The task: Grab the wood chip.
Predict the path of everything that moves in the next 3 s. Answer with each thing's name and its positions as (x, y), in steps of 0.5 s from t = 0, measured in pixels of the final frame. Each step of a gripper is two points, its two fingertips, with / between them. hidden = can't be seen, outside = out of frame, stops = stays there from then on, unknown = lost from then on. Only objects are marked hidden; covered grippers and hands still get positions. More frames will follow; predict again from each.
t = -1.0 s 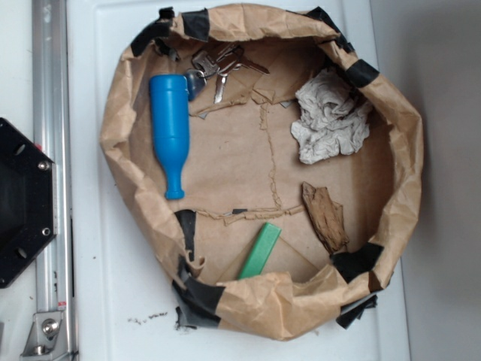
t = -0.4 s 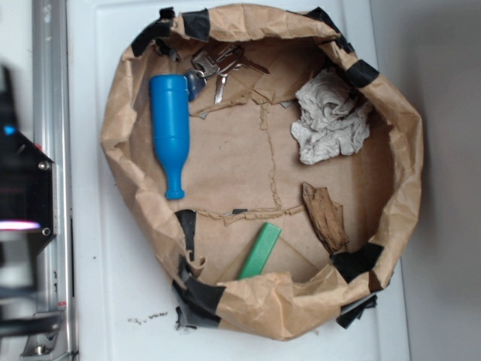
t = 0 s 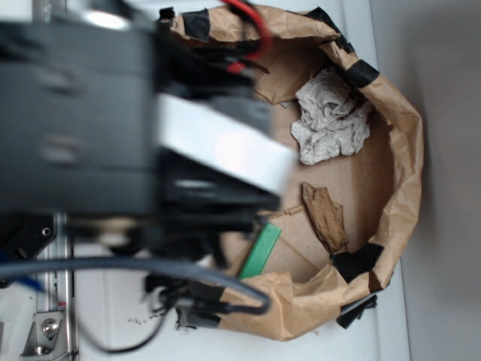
green block: (259, 253) (260, 252) (261, 252) (262, 251) (259, 253) (239, 253) (222, 251)
black robot gripper: (214, 229)/(222, 124) (246, 233)/(259, 143) (278, 236)/(297, 162) (309, 240)/(334, 180) (312, 231)/(334, 197) (286, 207)/(303, 182) (258, 179)/(270, 152)

